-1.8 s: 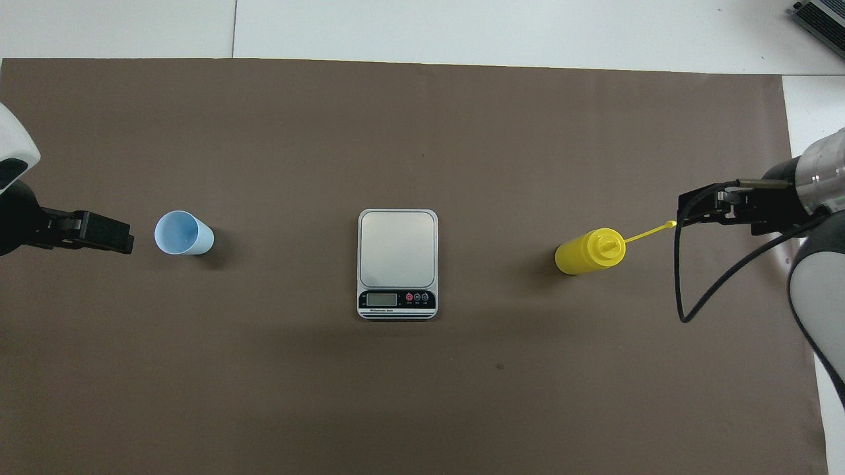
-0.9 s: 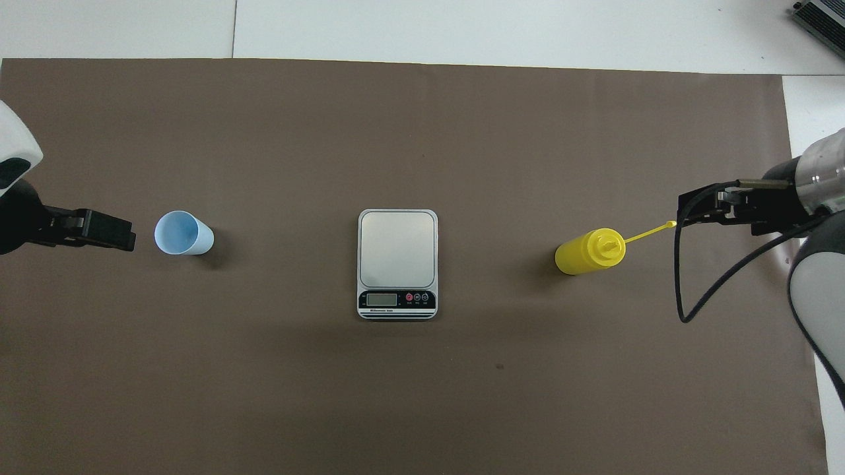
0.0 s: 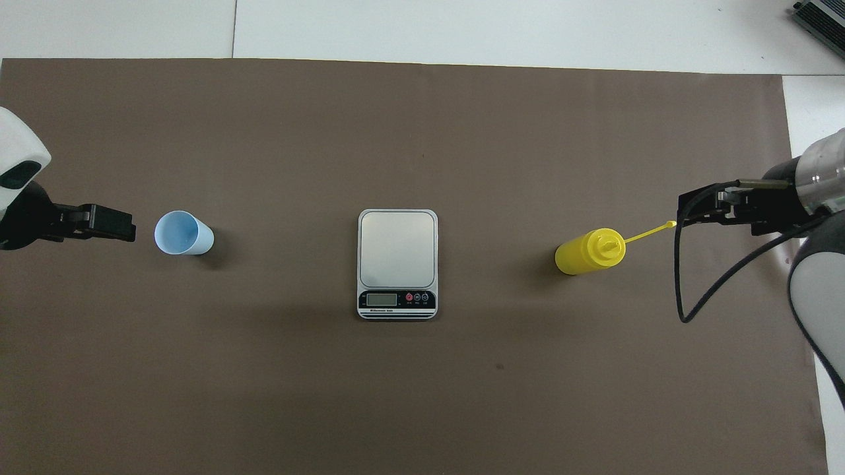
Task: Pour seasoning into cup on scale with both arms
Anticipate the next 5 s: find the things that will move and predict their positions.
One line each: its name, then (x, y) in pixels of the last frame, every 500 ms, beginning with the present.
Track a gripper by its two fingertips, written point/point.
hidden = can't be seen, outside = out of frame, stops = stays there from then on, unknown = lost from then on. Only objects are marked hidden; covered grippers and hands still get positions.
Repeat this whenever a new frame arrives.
blue plastic cup: (185, 234) (185, 234) (185, 234) (185, 234) (182, 234) (174, 225) (216, 222) (337, 245) (400, 260) stops
robot's left gripper: (152, 219)/(94, 223) (162, 225)/(110, 232) (181, 232)/(133, 240) (177, 234)/(148, 239) (162, 232)/(160, 232) (150, 222)/(147, 222) (251, 230)/(249, 230) (354, 246)/(352, 247) (383, 265)/(381, 266) (385, 264)/(383, 264) (382, 257)/(380, 258)

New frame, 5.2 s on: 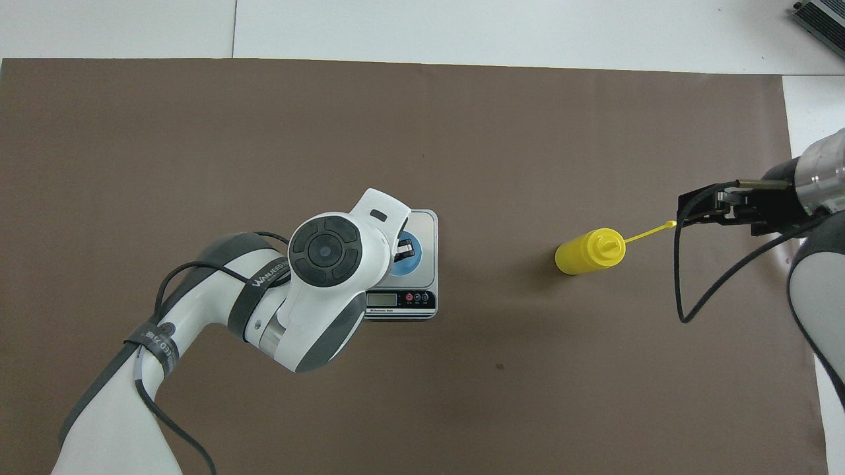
robot's left gripper: (380, 253)/(378, 254) (373, 247)/(371, 248) (383, 233)/(352, 243) (322, 219)/(266, 230) (230, 232)/(166, 232) (163, 237)/(96, 235) (117, 228)/(42, 229) (95, 237)/(18, 235) (103, 238)/(26, 234) stops
robot's right gripper: (753, 225)/(684, 217) (753, 225)/(684, 217) (753, 225)/(684, 217) (753, 225)/(684, 217) (753, 225)/(684, 217) (756, 229)/(687, 222) (733, 229)/(681, 245) (682, 240)/(654, 272) (642, 239)/(623, 276) (610, 236)/(591, 275) (587, 232)/(568, 271)

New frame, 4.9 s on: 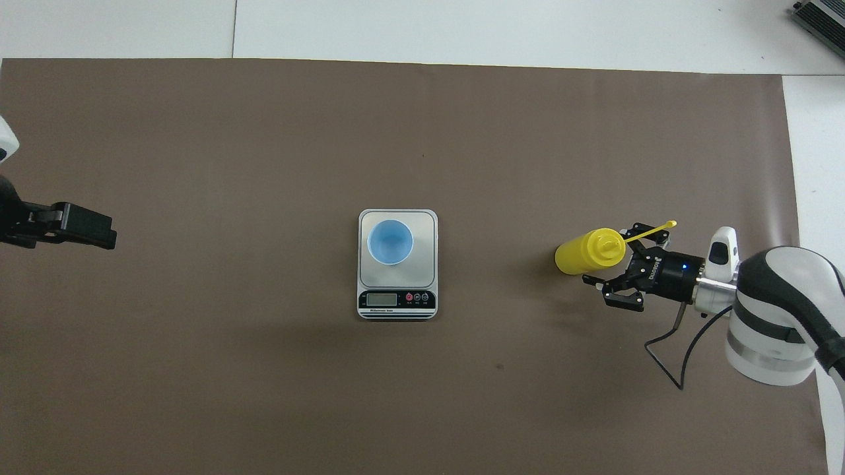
yellow squeeze bottle: (590, 251) (582, 241) (556, 225) (524, 214) (470, 206) (478, 216) (481, 222) (479, 217) (475, 210) stops
robot's left gripper: (106, 238)/(29, 238) (108, 238)/(32, 238) (111, 239)/(34, 238) (116, 239)/(40, 238) (120, 238)/(45, 237) (121, 236)/(46, 236) (122, 238)/(47, 237) (128, 240)/(54, 239) stops
robot's right gripper: (592, 232)/(574, 272) (580, 228)/(565, 260) (546, 205)/(532, 229) (496, 192)/(480, 217) (471, 191)/(457, 217) (466, 199)/(455, 226) (467, 202)/(463, 230) (467, 191)/(471, 218) (459, 193)/(468, 218) stops

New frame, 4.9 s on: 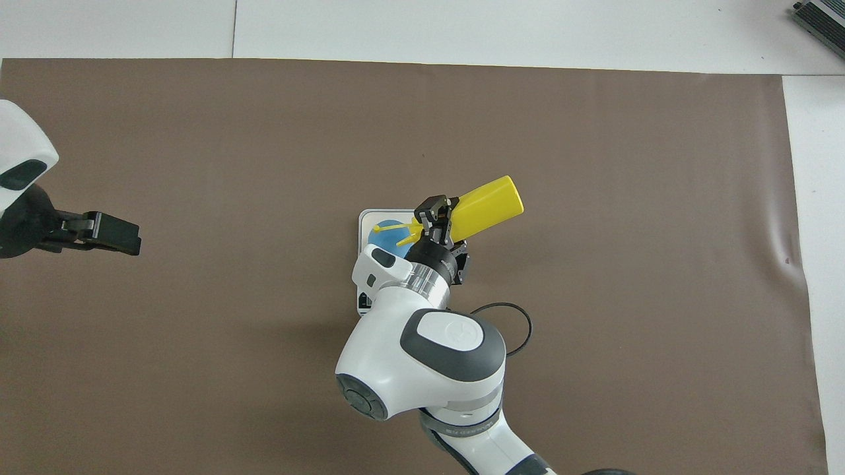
yellow squeeze bottle: (470, 214) (469, 212) (464, 216) (471, 207) (484, 204) (506, 210) (516, 209) (548, 197) (607, 198) (635, 213) (632, 219)
robot's right gripper: (453, 194)/(463, 218) (450, 196)/(459, 218) (450, 196)/(460, 218) (453, 189)/(459, 212) (473, 184)/(471, 210) (505, 187)/(493, 213) (531, 191)/(511, 215) (564, 190)/(546, 212) (606, 188)/(592, 210) (629, 197)/(618, 221) (616, 204)/(606, 229)

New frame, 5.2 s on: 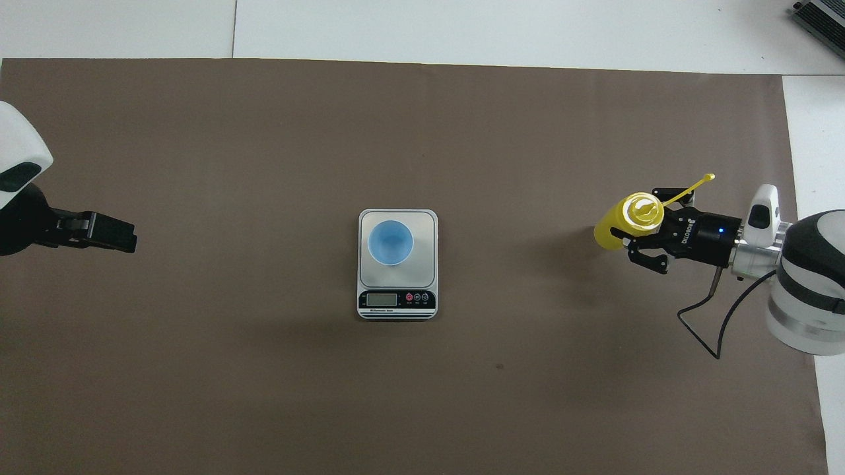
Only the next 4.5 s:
robot's right gripper: (610, 205)/(600, 229) (618, 196)/(600, 238) (632, 210)/(616, 254) (675, 206)/(658, 251) (705, 205)/(686, 251) (733, 211)/(705, 257) (723, 208)/(675, 241) (756, 195)/(690, 215) (768, 190)/(696, 200) (755, 206)/(685, 213)

